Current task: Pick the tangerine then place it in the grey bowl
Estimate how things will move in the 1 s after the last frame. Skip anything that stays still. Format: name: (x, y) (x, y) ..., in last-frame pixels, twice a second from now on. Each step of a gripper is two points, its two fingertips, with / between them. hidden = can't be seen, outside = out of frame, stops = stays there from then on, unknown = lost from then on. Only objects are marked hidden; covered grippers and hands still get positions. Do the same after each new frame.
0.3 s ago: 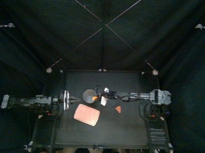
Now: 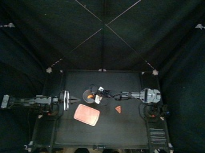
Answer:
orange tangerine: (90, 97) (90, 101) (89, 101)
right gripper: (91, 95)/(90, 98) (91, 91)/(89, 97) (101, 91)/(99, 97)

